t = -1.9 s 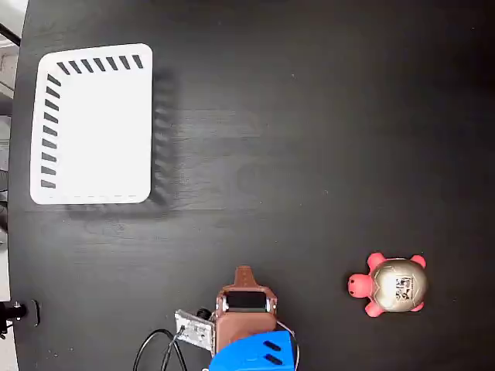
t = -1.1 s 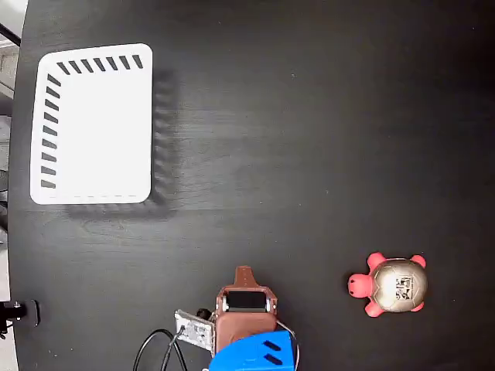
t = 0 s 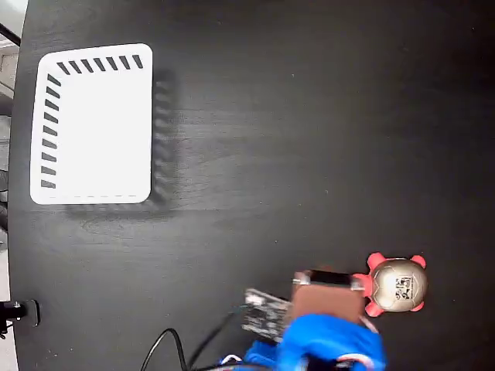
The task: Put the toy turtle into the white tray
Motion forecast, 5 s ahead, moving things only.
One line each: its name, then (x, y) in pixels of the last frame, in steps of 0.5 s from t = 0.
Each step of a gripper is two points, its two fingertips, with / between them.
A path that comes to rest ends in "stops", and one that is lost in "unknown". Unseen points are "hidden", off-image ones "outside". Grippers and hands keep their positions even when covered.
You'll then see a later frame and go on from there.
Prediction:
red toy turtle with gold shell: (390, 285) (390, 285) (390, 285) (390, 285) (390, 285) (390, 285) (390, 285) (390, 285) (389, 286) (387, 287) (378, 280)
brown robot gripper: (326, 271)/(325, 281) (364, 272)/(362, 287) (401, 273)/(398, 292) (419, 262)/(412, 306) (417, 256)/(408, 317) (406, 256)/(399, 316) (402, 253)/(397, 314) (408, 253)/(399, 313) (406, 255)/(398, 312) (403, 261)/(397, 310) (398, 256)/(390, 302)

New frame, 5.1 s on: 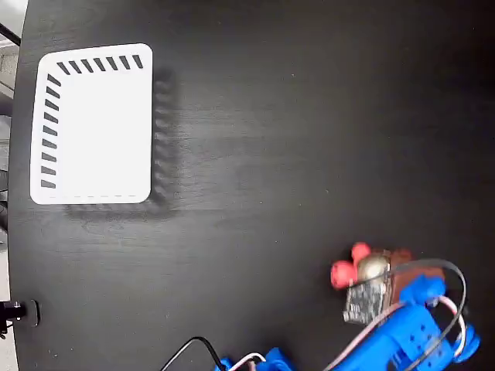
red toy turtle with gold shell: (375, 277) (320, 200) (205, 125) (96, 103) (70, 124) (83, 123) (94, 115) (98, 116) stops
brown robot gripper: (396, 254)/(387, 299) (337, 173)/(327, 223) (215, 97)/(217, 150) (91, 79)/(114, 122) (60, 106)/(89, 137) (73, 103)/(98, 135) (70, 79)/(98, 136) (73, 92)/(92, 134) (126, 132)/(133, 151) (216, 193)/(217, 204) (242, 244)/(242, 253)

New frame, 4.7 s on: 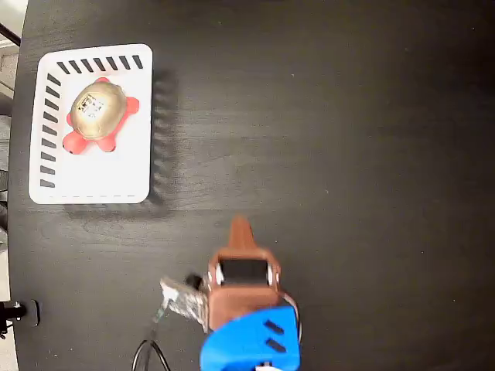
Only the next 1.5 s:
brown robot gripper: (240, 217)/(241, 227) (243, 257)/(243, 266) (244, 262)/(244, 270) (244, 264)/(244, 272)

